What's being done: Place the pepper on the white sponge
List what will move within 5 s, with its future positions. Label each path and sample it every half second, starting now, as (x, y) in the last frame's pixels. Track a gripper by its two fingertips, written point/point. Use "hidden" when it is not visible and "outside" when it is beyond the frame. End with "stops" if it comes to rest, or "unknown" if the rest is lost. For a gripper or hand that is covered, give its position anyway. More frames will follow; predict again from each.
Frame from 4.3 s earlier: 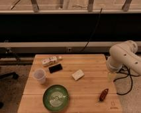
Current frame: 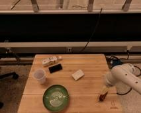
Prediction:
dark red pepper: (104, 95) (104, 95) (104, 95) (103, 94) (102, 92) (101, 91) (100, 89) (99, 88) (98, 87) (97, 85) (96, 84)
robot's right gripper: (101, 93)/(101, 78) (100, 94)/(101, 79) (99, 95)/(100, 80) (101, 97)/(101, 81) (105, 100)/(102, 84) (105, 102)/(100, 86) (103, 99)/(100, 90) (101, 95)/(101, 92) (99, 91)/(99, 88) (97, 89)/(96, 86) (95, 87)/(94, 85)

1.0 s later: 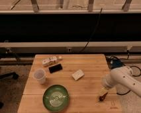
dark red pepper: (104, 95) (103, 94) (102, 92) (101, 91) (100, 89) (99, 88) (98, 87) (97, 85) (96, 84) (95, 82) (94, 81)
robot's right gripper: (99, 95)/(100, 80) (101, 97)/(101, 81) (105, 100)/(102, 84) (105, 102)/(100, 86) (103, 99)/(100, 90) (101, 95)/(101, 92) (99, 91)/(99, 88) (97, 89)/(96, 86) (95, 87)/(94, 85) (93, 85)/(92, 83) (91, 83)/(90, 81)

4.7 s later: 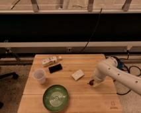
dark red pepper: (94, 82) (93, 80) (92, 79) (90, 78) (89, 77) (88, 75) (86, 74) (85, 73) (84, 71) (83, 70) (81, 69)
robot's right gripper: (93, 84)/(91, 82) (90, 82)/(89, 80) (88, 80)/(86, 78) (85, 77)/(83, 75) (83, 74)/(81, 72) (81, 73)/(80, 71) stops

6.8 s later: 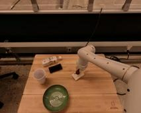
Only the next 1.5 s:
dark red pepper: (79, 71) (78, 71) (75, 70) (69, 69)
robot's right gripper: (80, 75)/(76, 72) (82, 78)/(73, 69) (82, 79)/(72, 70) (83, 78)/(73, 69)

